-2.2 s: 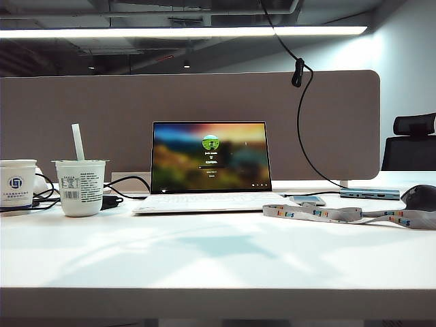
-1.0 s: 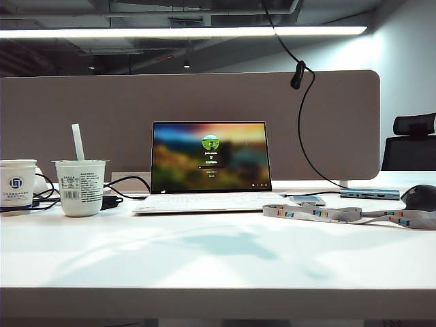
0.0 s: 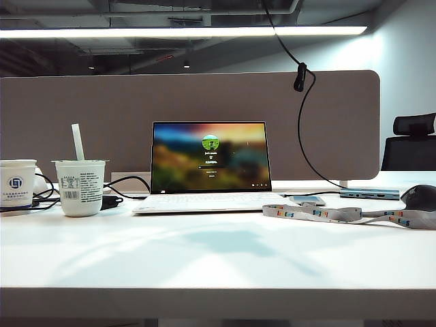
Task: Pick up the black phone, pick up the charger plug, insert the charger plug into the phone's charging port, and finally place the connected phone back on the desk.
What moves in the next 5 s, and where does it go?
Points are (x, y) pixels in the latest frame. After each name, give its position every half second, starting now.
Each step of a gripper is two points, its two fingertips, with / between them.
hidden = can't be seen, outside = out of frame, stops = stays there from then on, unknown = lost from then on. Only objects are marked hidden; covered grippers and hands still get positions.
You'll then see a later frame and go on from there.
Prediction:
black charging cable: (303, 91) (303, 90) (300, 92) (300, 92) (300, 92) (298, 99) (286, 140) (289, 205) (283, 205) stops

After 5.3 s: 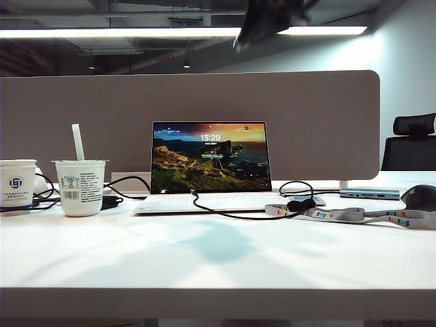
black charging cable: (281, 204) (281, 204) (281, 204) (281, 204) (281, 204) (280, 198) (268, 154) (275, 160) (292, 190) (303, 213) (303, 213)
robot's right gripper: (233, 48)/(235, 48) (210, 134)/(229, 143) (207, 178)/(227, 184) (204, 200)/(223, 204) (206, 218)/(211, 217) (215, 210)/(216, 209) (234, 132)/(235, 131) (280, 135)/(279, 135) (290, 152)/(283, 149) (219, 117)/(235, 127) (198, 159)/(212, 174)

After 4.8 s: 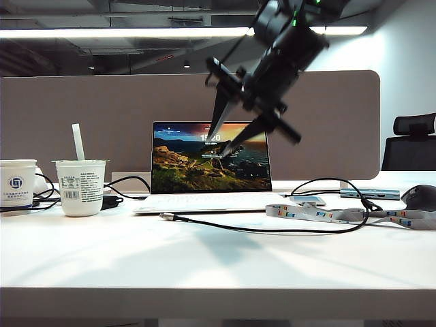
robot's right gripper: (206, 143)/(220, 156) (188, 172)/(197, 188) (190, 185)/(196, 199) (201, 212)/(207, 223) (205, 218)/(210, 229) (217, 228)/(217, 229) (220, 231)/(221, 232) (209, 229)/(209, 230) (196, 207)/(196, 208) (209, 202)/(209, 203) (205, 206)/(205, 207)

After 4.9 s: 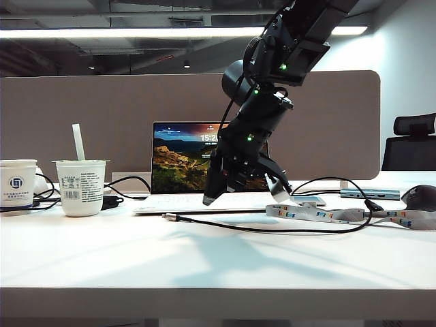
black charging cable: (306, 213) (306, 213) (306, 213) (306, 213) (306, 213) (306, 213) (306, 213) (311, 213) (318, 212) (337, 210) (337, 210)
robot's right gripper: (204, 206)/(203, 207) (205, 208)/(205, 209) (194, 195)/(192, 209) (180, 196)/(178, 212) (170, 187)/(167, 202) (175, 212)/(173, 225) (175, 218)/(173, 226) (179, 223)/(178, 224) (192, 224)/(192, 225) (233, 211)/(234, 211) (228, 195)/(232, 197)

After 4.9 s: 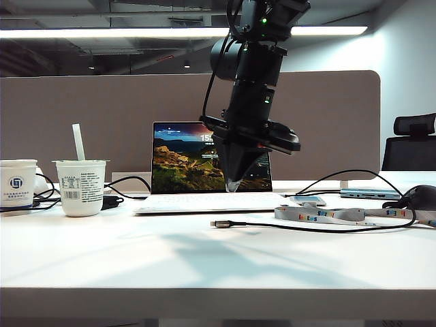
black charging cable: (337, 210) (337, 210) (337, 210) (337, 210) (338, 210) (340, 207) (341, 202) (342, 198) (307, 179) (276, 126) (295, 99)
grey lanyard with colourful letters: (356, 216) (356, 216) (356, 216) (356, 216) (356, 216) (356, 216) (356, 216) (356, 215) (348, 215) (340, 215) (340, 215)
robot's right gripper: (230, 193)/(231, 193) (223, 199)/(230, 206) (216, 216)/(219, 222) (222, 226)/(224, 231) (228, 230)/(229, 231) (228, 230)/(229, 231) (232, 195)/(233, 196) (232, 195)/(233, 196) (167, 160)/(169, 162) outside outside

